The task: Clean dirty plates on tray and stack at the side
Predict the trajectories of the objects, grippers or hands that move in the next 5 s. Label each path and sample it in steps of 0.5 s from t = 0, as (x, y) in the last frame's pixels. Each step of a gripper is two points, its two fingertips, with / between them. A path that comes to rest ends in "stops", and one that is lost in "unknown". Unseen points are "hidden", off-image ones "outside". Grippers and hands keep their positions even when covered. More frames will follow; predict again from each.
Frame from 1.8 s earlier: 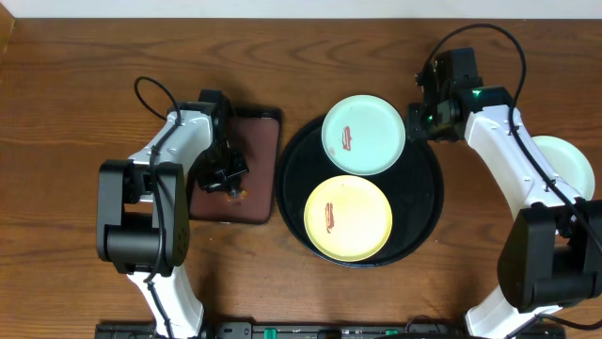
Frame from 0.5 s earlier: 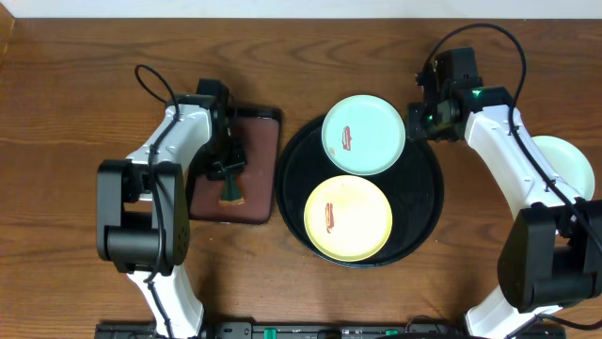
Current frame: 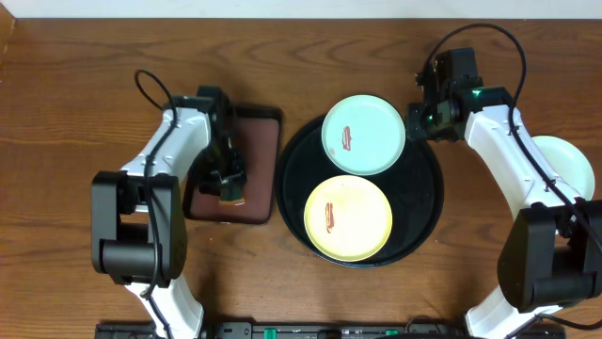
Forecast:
green and orange sponge: (231, 186) (233, 187) (234, 188) (233, 190) (234, 193) (232, 189) (230, 187) (229, 186) (231, 176) (276, 144) (334, 131)
robot's left gripper: (221, 194)/(241, 188) (234, 197)/(236, 197) (225, 182)/(242, 178) (234, 193)/(236, 192) (228, 198)/(240, 195) (224, 193)/(238, 190) (223, 188)/(233, 185) (228, 186)/(230, 185) (227, 190)/(229, 189) (266, 135)/(267, 134) (349, 132)/(351, 131)
robot's right gripper: (407, 127)/(418, 127) (407, 127)/(418, 127) (407, 127)/(418, 127) (407, 127)/(418, 127) (404, 123)/(414, 123) (402, 119)/(413, 119) (402, 119)/(413, 119) (402, 121)/(413, 121) (396, 135)/(403, 135) (396, 138)/(396, 138) (396, 143)/(396, 143)

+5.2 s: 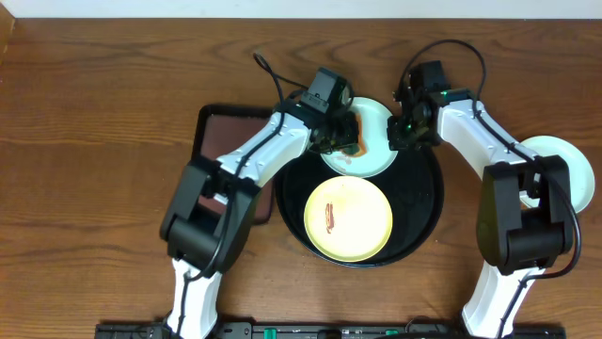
green and orange sponge: (354, 135) (342, 138) (333, 142) (369, 156) (336, 145) (319, 135) (275, 126) (243, 146) (241, 162) (240, 175) (240, 175)
mint plate with red smear: (358, 137) (357, 138) (357, 139) (358, 144) (357, 143) (350, 142) (352, 142) (334, 136) (290, 134) (254, 131) (249, 128)
robot's left gripper: (353, 138)/(354, 138) (345, 148)/(347, 148) (324, 139)/(326, 139) (369, 157)/(371, 157) (321, 145)/(323, 145) (310, 134)/(312, 134) (261, 113)/(263, 112) (236, 162)/(241, 160) (191, 168)/(222, 154) (137, 187)/(180, 162) (124, 197)/(169, 171)
robot's right gripper: (396, 142)/(396, 142) (397, 145)/(397, 145) (395, 146)/(395, 146) (397, 147)/(397, 147) (396, 147)/(396, 147) (389, 147)/(389, 147) (392, 144)/(392, 144) (391, 113)/(391, 113) (355, 108)/(355, 108) (291, 110)/(291, 110) (270, 105)/(270, 105)

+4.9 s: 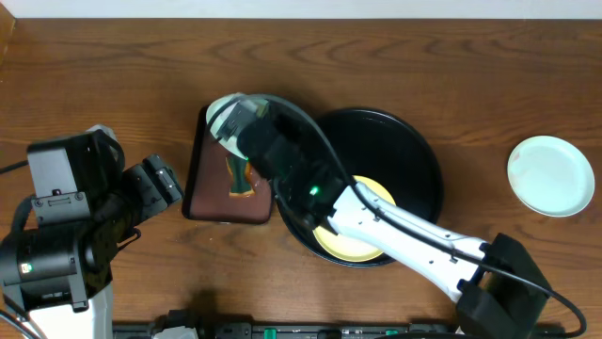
mint plate with red smear: (246, 129) (260, 122) (274, 122) (289, 122) (408, 135) (546, 156) (551, 226) (546, 261) (546, 263) (544, 264) (551, 243)
robot's right gripper: (272, 105)/(272, 105) (268, 98)/(268, 98) (266, 92)/(266, 92) (310, 106)/(310, 106) (461, 92)/(461, 92) (583, 193)/(583, 193) (569, 185)/(577, 210) (532, 188)/(547, 208) (514, 219)/(529, 234) (504, 233)/(505, 234) (519, 212)/(519, 212)

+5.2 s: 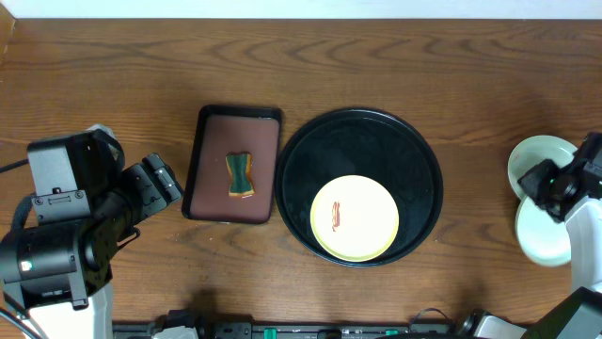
mint plate with red smear: (559, 222) (554, 181) (556, 207) (556, 207) (556, 207) (555, 207) (551, 193) (543, 162) (531, 147) (534, 143) (535, 142)
plain mint plate: (551, 175) (535, 147) (533, 144) (533, 144) (533, 144) (533, 144) (533, 144) (533, 144) (533, 144) hidden hidden
robot's right gripper: (533, 188)/(533, 188) (523, 146)/(524, 147) (497, 155)/(510, 164) (526, 185)/(537, 200) (568, 234)/(572, 253) (562, 246)/(564, 255) (575, 238)/(575, 238) (571, 184)/(571, 184) (559, 170)/(565, 185) (479, 150)/(488, 157) (395, 215)/(413, 214)

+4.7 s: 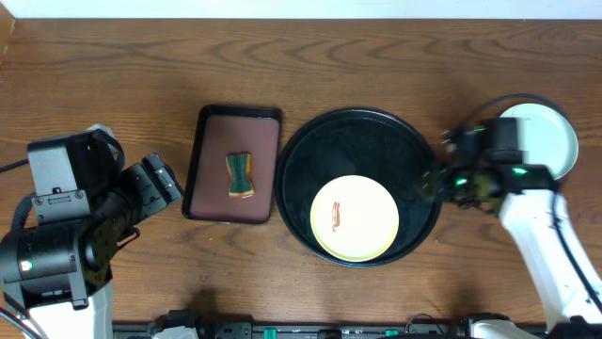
green and orange sponge: (240, 175) (240, 175) (240, 175) (240, 175) (240, 175) (240, 175) (240, 175) (239, 177) (238, 179) (238, 185) (238, 188)
yellow plate: (355, 218) (356, 218) (350, 175) stops
robot's left gripper: (123, 197)/(168, 170) (123, 197)/(168, 170) (123, 197)/(168, 170) (122, 192)/(167, 165) (131, 181)/(169, 159) (193, 174)/(220, 164) (225, 169)/(243, 165) (229, 171)/(241, 169) (218, 188)/(242, 182) (236, 197)/(240, 196) (226, 181)/(247, 176)
robot's right gripper: (413, 187)/(430, 190) (394, 212)/(399, 211) (388, 160)/(388, 160) (383, 174)/(401, 170) (388, 176)/(402, 176) (391, 176)/(391, 176) stops

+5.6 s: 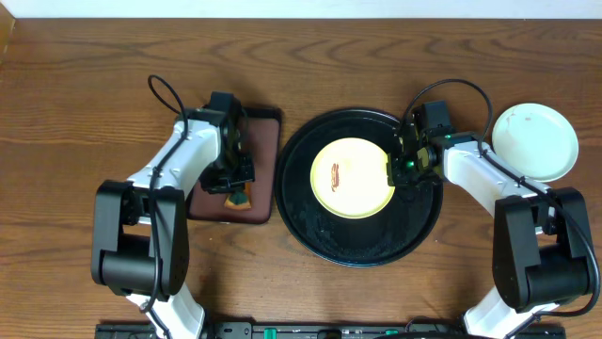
green and orange sponge: (238, 190) (292, 152) (338, 161) (342, 177) (328, 175) (347, 165) (349, 159) (339, 156) (322, 157) (321, 159) (342, 162)
robot's left gripper: (237, 190)/(239, 190) (275, 138)/(277, 138) (351, 168)/(352, 167) (341, 183)/(342, 183) (311, 178)/(313, 178) (339, 158)/(341, 158) (366, 163)/(368, 163) (323, 155)/(325, 155) (300, 166)/(302, 166) (316, 162)/(318, 162) (343, 159)/(345, 159)

